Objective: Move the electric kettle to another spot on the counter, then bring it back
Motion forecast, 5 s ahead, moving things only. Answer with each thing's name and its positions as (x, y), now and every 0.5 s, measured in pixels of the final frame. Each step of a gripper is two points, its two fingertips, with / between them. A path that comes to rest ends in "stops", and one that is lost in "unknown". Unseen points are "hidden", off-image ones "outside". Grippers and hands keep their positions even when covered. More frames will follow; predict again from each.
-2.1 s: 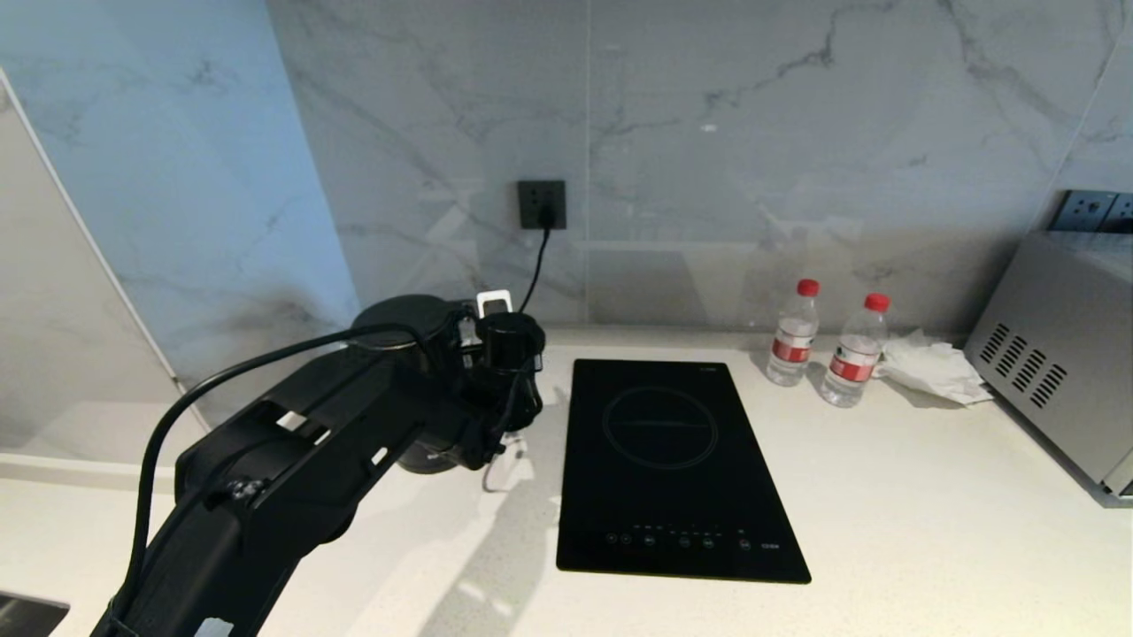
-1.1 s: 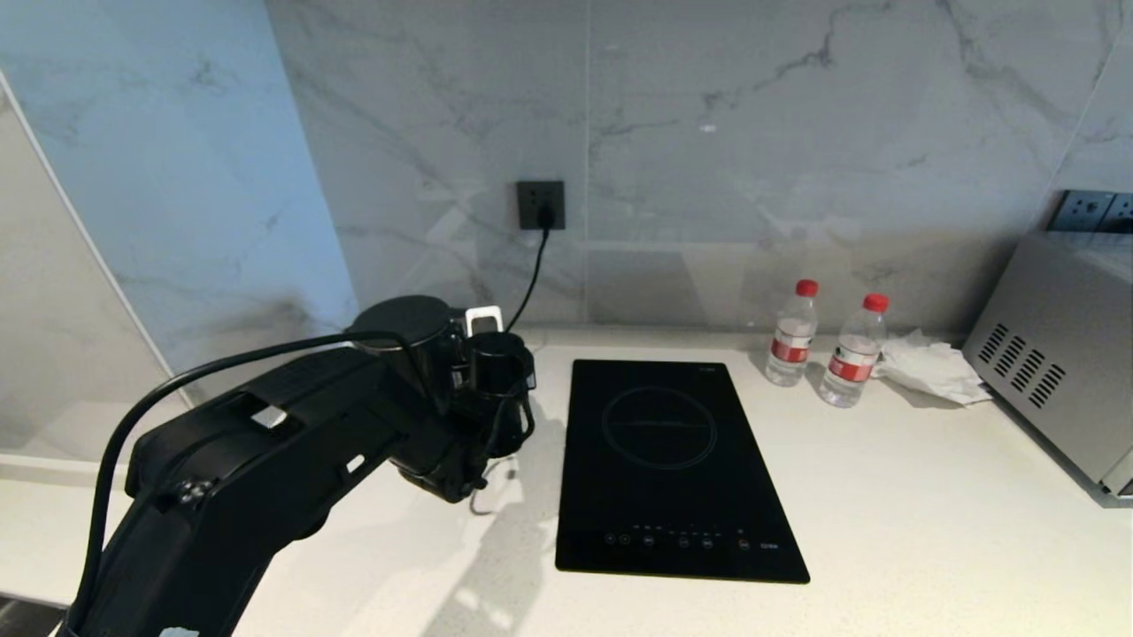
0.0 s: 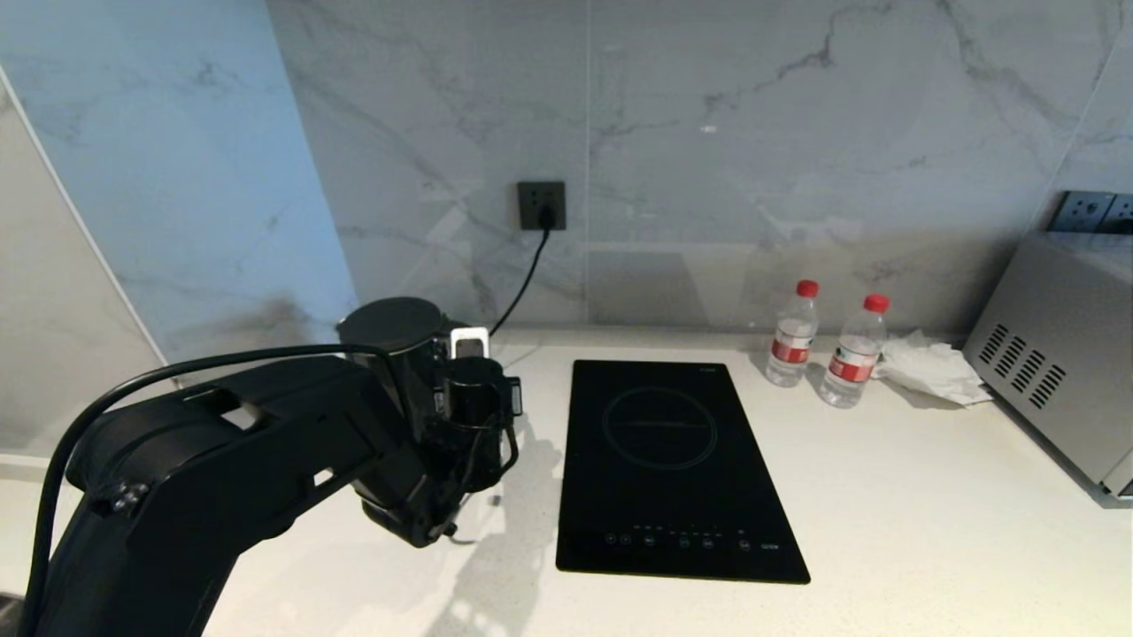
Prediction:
black electric kettle: (418, 382) (419, 381) (420, 380) (420, 380) (420, 380) (421, 380) (425, 379) (422, 379) (418, 375) (411, 367) (393, 367)
robot's left gripper: (468, 368)/(480, 367) (478, 370)/(490, 369) (467, 359)/(499, 356) (450, 352)/(506, 345) (453, 340)/(516, 333) (461, 335)/(512, 330) (478, 333)/(494, 331) (472, 329)/(489, 327) (469, 319)/(486, 317) (468, 292)/(485, 290) (458, 304)/(477, 302)

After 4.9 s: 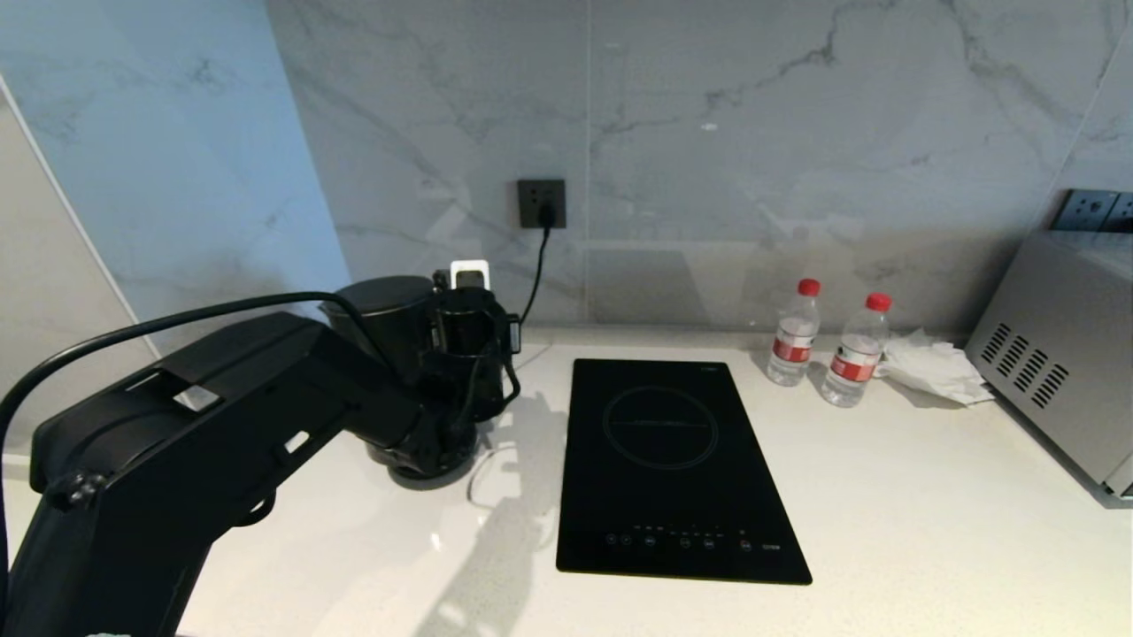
black electric kettle: (404, 364) (364, 376) (324, 409) (286, 446) (271, 458) (270, 460) (273, 460) (276, 458) stops
robot's left gripper: (464, 300)/(482, 298) (424, 304)/(443, 302) (381, 331)/(401, 328) (335, 362)/(355, 358) (322, 416)/(340, 411) (334, 415)/(352, 411) (339, 410)/(356, 406) (339, 413)/(356, 409) (350, 402)/(366, 398) (352, 400)/(368, 397) (340, 424)/(368, 418)

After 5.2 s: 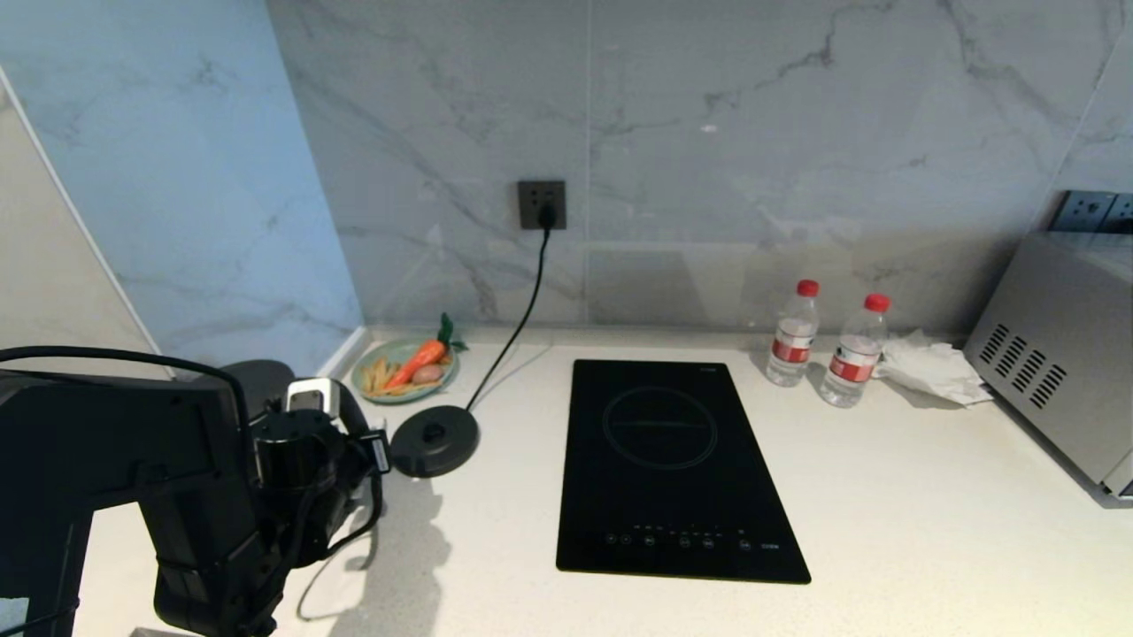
black electric kettle: (281, 455) (275, 456) (276, 451) (301, 405) stops
robot's left gripper: (329, 426)/(374, 417) (316, 426)/(383, 413) (315, 427)/(391, 412) (314, 426)/(393, 411) (315, 430)/(396, 415) (282, 398)/(366, 385) (173, 380)/(279, 366) outside outside outside outside

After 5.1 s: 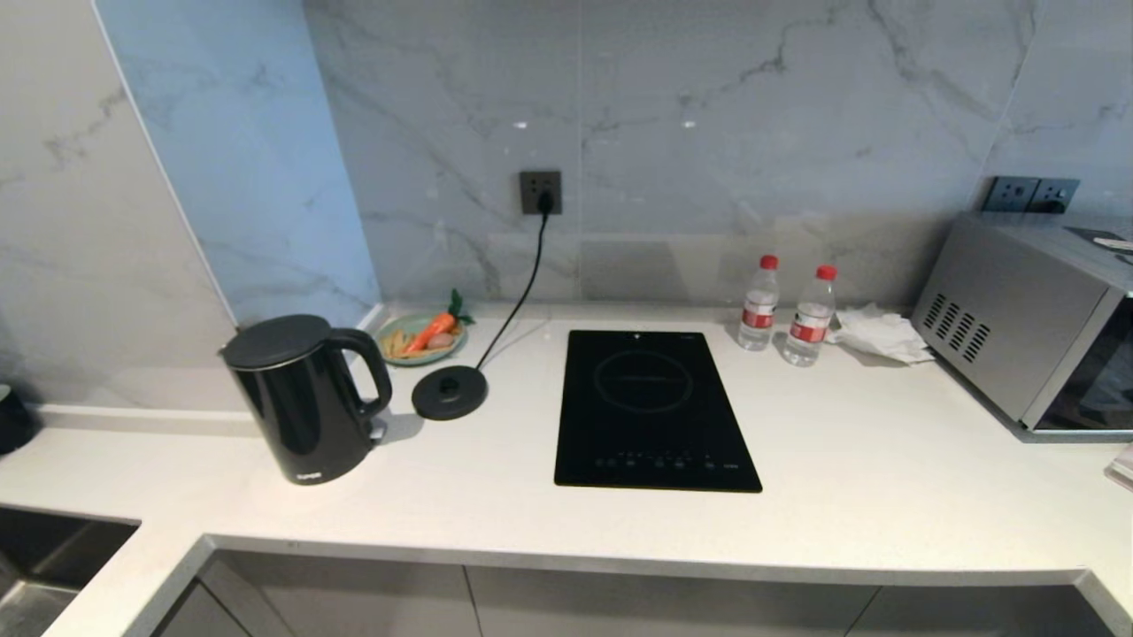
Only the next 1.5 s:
black electric kettle: (304, 400) (291, 417) (278, 434) (267, 448)

